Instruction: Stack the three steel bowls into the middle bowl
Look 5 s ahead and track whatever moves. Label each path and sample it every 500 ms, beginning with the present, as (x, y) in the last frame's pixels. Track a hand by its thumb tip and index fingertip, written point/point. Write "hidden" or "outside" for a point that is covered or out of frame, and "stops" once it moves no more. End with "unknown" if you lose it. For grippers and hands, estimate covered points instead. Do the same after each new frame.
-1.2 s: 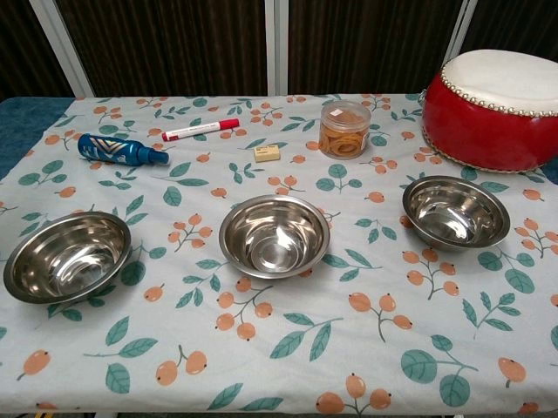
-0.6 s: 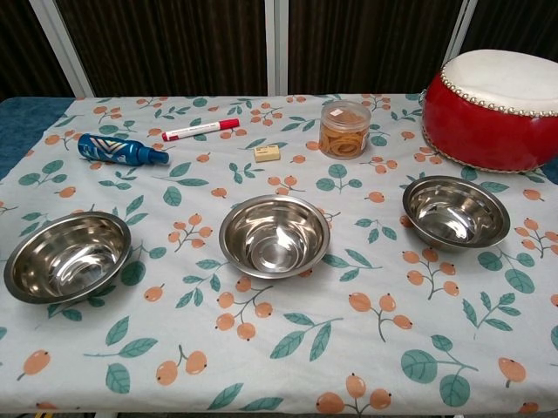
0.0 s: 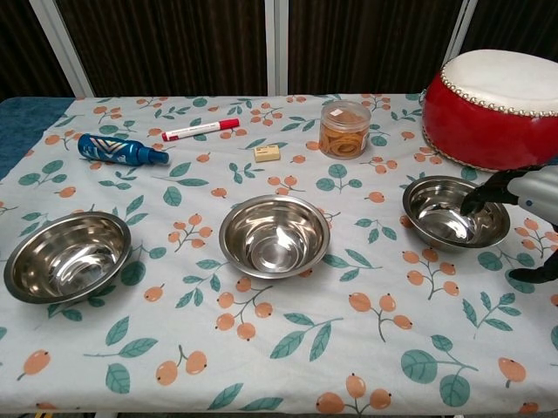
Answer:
steel bowl: (455, 213) (458, 213) (458, 208) (450, 193) (351, 174) (265, 211) (256, 235) stops
steel bowl: (274, 237) (274, 237) (274, 237) (274, 237) (274, 237) (273, 237) (257, 238) stops
right robot hand: (510, 274)/(463, 212) (472, 258)/(448, 230) (456, 242)/(453, 226) (449, 223)/(441, 204) (359, 208)/(347, 190) (294, 232)/(282, 219) (348, 230)/(264, 141) (424, 164)/(361, 49) (475, 125)/(434, 0) (492, 122)/(456, 0) (506, 116)/(476, 0)
left robot hand: outside outside outside outside outside outside outside outside (10, 312)/(65, 249) (28, 316)/(63, 274) (52, 306)/(61, 283)

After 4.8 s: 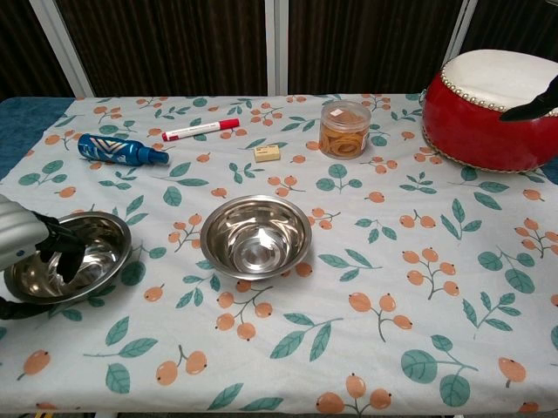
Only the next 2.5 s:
steel bowl: (68, 258) (83, 258) (85, 247) (124, 230) (215, 214) (254, 224)
right robot hand: (501, 118)/(471, 0) (514, 112)/(485, 0) (523, 111)/(494, 0) (526, 111)/(497, 0) outside outside
left robot hand: (51, 306)/(66, 280) (54, 306)/(50, 288) (57, 300)/(46, 285) (97, 283)/(87, 269) (183, 266)/(177, 250) (191, 245)/(220, 212)

